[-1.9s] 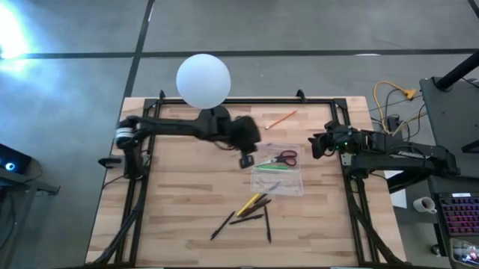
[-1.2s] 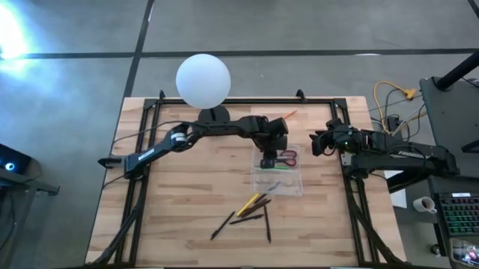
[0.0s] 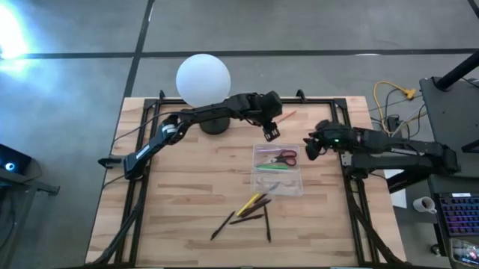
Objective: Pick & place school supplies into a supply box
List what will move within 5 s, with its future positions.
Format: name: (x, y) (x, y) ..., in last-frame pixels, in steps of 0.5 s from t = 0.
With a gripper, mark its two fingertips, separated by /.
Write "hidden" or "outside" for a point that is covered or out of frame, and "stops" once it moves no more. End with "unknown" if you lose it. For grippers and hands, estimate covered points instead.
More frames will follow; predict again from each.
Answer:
robot's left gripper: (271, 121)/(274, 128) (263, 133)/(267, 140) (264, 131)/(269, 137) (260, 123)/(264, 125) (269, 122)/(273, 125) (264, 128)/(268, 131) (268, 125)/(272, 128) stops
robot's right gripper: (303, 139)/(308, 135) (292, 124)/(294, 118) (291, 119)/(293, 114) (297, 113)/(299, 110) (299, 115)/(303, 109) (303, 115)/(307, 110) (299, 117)/(303, 114) (297, 113)/(298, 113) (294, 110)/(294, 110) stops

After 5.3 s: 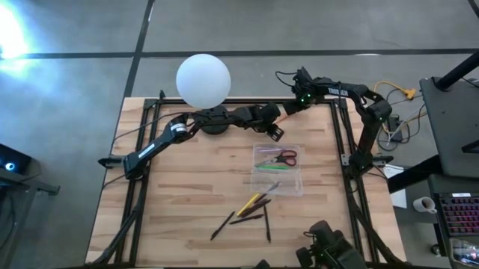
orange pencil: (284, 118) (284, 117) (284, 117) (284, 117) (284, 117) (284, 117) (284, 117) (283, 116) (281, 111) (279, 105) (275, 99)
robot's left gripper: (271, 127)/(275, 130) (272, 126)/(276, 129) (273, 127)/(277, 129) (273, 117)/(278, 120) (270, 122)/(275, 127) (270, 120)/(274, 126) (270, 120)/(274, 126) (271, 120)/(274, 126) (266, 129)/(268, 132) (270, 122)/(272, 125) (256, 106)/(259, 108)
robot's right gripper: (295, 110)/(295, 110) (297, 114)/(297, 113) (297, 113)/(297, 113) (297, 113)/(297, 113) (297, 113)/(297, 113) (297, 113)/(297, 113) (295, 112)/(296, 112) (295, 113)/(296, 113) (295, 114)/(295, 114) (294, 112)/(295, 111) (281, 102)/(281, 102)

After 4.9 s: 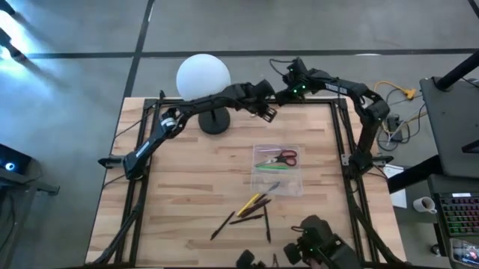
orange pencil: (278, 101) (270, 102) (270, 108) (273, 116) (279, 125) (280, 126) (280, 125) (280, 127) stops
robot's left gripper: (259, 107)/(263, 109) (252, 107)/(255, 110) (250, 110)/(252, 113) (253, 114)/(255, 117) (267, 122)/(269, 125) (261, 131)/(263, 134) (267, 121)/(269, 124) (265, 119)/(267, 126) stops
robot's right gripper: (283, 99)/(283, 99) (271, 107)/(271, 107) (268, 110)/(268, 109) (276, 116)/(276, 115) (293, 115)/(293, 115) (293, 122)/(294, 122) (294, 124)/(294, 124) (294, 123)/(295, 123) (296, 121)/(296, 121) (292, 132)/(292, 132) (293, 135)/(294, 135)

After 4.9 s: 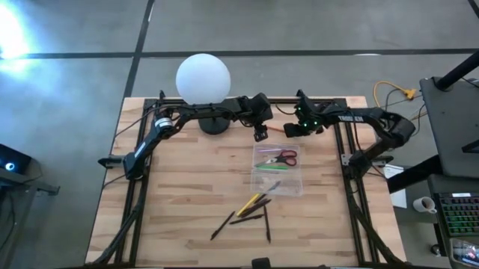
robot's left gripper: (264, 122)/(266, 129) (264, 122)/(266, 129) (264, 122)/(266, 129) (264, 122)/(266, 130) (264, 122)/(266, 130) (264, 122)/(266, 130) (264, 122)/(266, 130) (263, 125)/(265, 132) (255, 129)/(258, 137) (258, 132)/(260, 139) (260, 131)/(262, 138)

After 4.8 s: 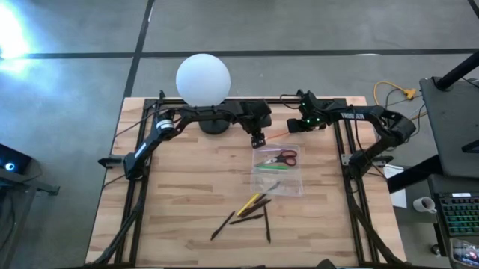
robot's right gripper: (295, 131)/(296, 131) (295, 131)/(296, 131) (295, 131)/(295, 131) (295, 131)/(295, 131) (295, 131)/(295, 131) (295, 131)/(296, 131) (294, 132)/(295, 132) (294, 132)/(295, 132) (294, 132)/(294, 132) (298, 124)/(298, 124) (302, 120)/(302, 120)

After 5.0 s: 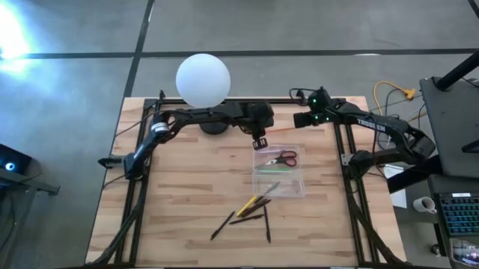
orange pencil: (280, 130) (277, 141) (274, 150) (273, 152) stops
robot's left gripper: (264, 134)/(264, 134) (260, 155)/(260, 156) (256, 155)/(256, 155) (259, 157)/(260, 159) (251, 166)/(252, 169) (236, 186)/(236, 189) (223, 197)/(224, 199) (217, 208)/(219, 213) (223, 218)/(225, 225) (222, 220)/(226, 227) (218, 220)/(222, 226)
robot's right gripper: (302, 120)/(302, 120) (304, 121)/(305, 121) (307, 125)/(308, 125) (308, 125)/(308, 125) (308, 133)/(309, 133) (300, 146)/(300, 146) (288, 152)/(289, 151) (287, 160)/(289, 158) (291, 157)/(297, 152) (292, 150)/(298, 144) (294, 146)/(299, 139)

